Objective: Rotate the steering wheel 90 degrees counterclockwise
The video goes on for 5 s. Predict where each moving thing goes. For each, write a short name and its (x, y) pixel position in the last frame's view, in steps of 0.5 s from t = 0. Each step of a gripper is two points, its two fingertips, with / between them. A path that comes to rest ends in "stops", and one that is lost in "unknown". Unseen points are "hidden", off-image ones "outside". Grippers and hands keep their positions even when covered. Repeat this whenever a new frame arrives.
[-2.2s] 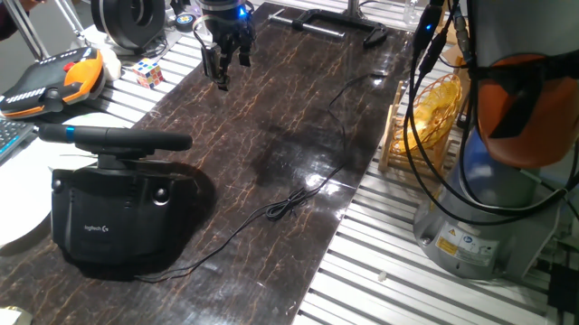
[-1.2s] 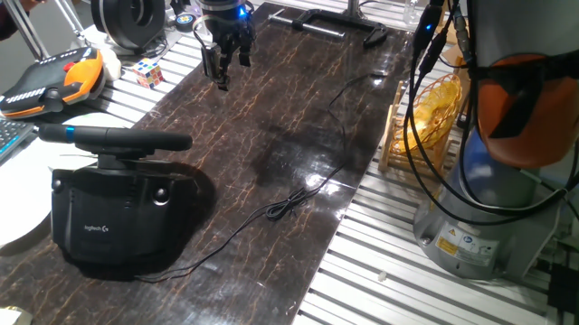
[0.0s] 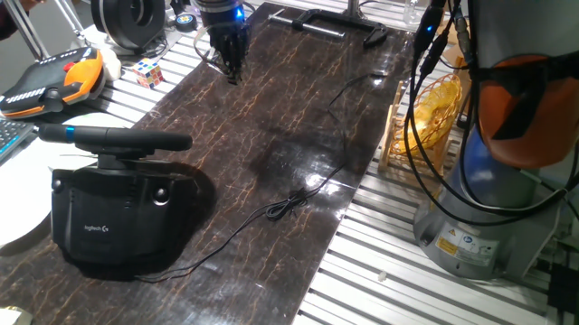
gripper: (234, 81)/(235, 80) (233, 82)/(234, 82) (232, 83)/(232, 83) (231, 84)/(232, 84) (230, 88)/(230, 88) (229, 89)/(229, 89) (228, 90)/(228, 90) (229, 90)/(229, 90) (227, 91)/(227, 91) (218, 96)/(218, 96) (215, 101)/(215, 101)

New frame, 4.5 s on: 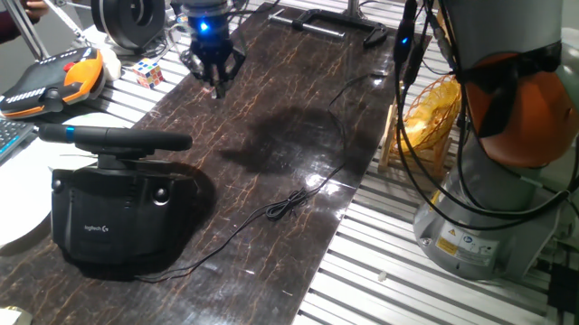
gripper: (218, 96)/(218, 96) (215, 101)/(215, 101) (215, 101)/(215, 101) (215, 101)/(215, 101) (205, 110)/(205, 110) (192, 113)/(192, 113) (183, 114)/(183, 114) stops

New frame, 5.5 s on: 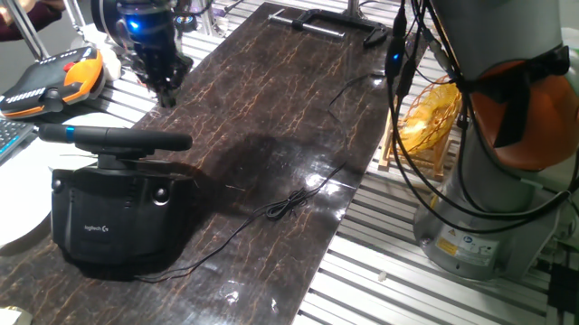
gripper: (168, 104)/(168, 104) (153, 104)/(162, 107) (143, 102)/(165, 109) (138, 104)/(160, 112) (132, 105)/(156, 113) (124, 115)/(146, 124) (117, 122)/(138, 131) (113, 129)/(131, 139) (114, 134)/(127, 140) (117, 133)/(128, 139) (124, 131)/(136, 136)

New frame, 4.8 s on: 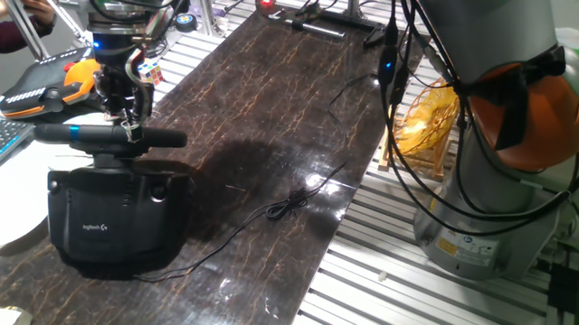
gripper: (121, 131)/(133, 137) (127, 130)/(139, 136) (134, 129)/(144, 134) (140, 130)/(151, 135) (144, 131)/(156, 136) (147, 130)/(161, 135) (149, 131)/(164, 135) (151, 133)/(167, 136) (154, 135)/(171, 138) (162, 137)/(178, 140) (164, 141)/(180, 143)

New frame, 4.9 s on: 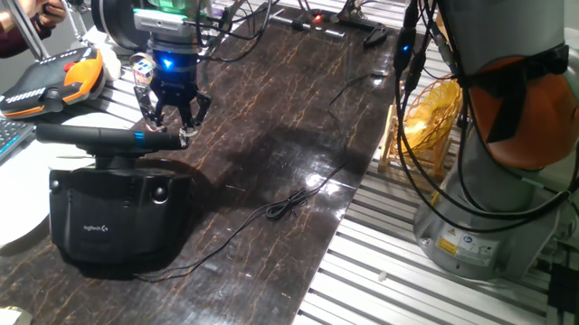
gripper: (164, 140)/(180, 143) (165, 141)/(181, 144) (167, 142)/(183, 145) (166, 144)/(182, 146) (165, 143)/(182, 145) (156, 138)/(190, 142) (141, 124)/(187, 129) (133, 121)/(175, 124) (132, 123)/(170, 127) (131, 126)/(164, 132) (131, 128)/(156, 137)

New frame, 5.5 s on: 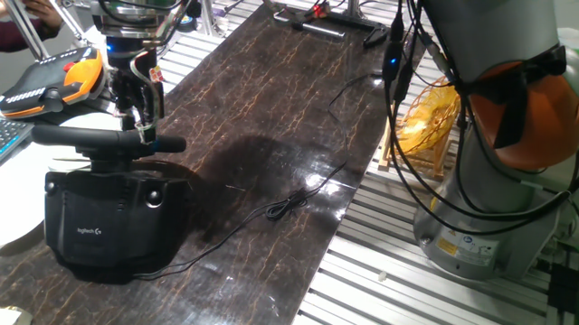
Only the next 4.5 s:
gripper: (129, 129)/(147, 139) (126, 129)/(138, 142) (121, 131)/(132, 144) (121, 136)/(131, 146) (128, 137)/(134, 143) (132, 137)/(141, 143) (137, 137)/(148, 143) (143, 138)/(155, 143) (147, 139)/(159, 145) (149, 140)/(162, 146)

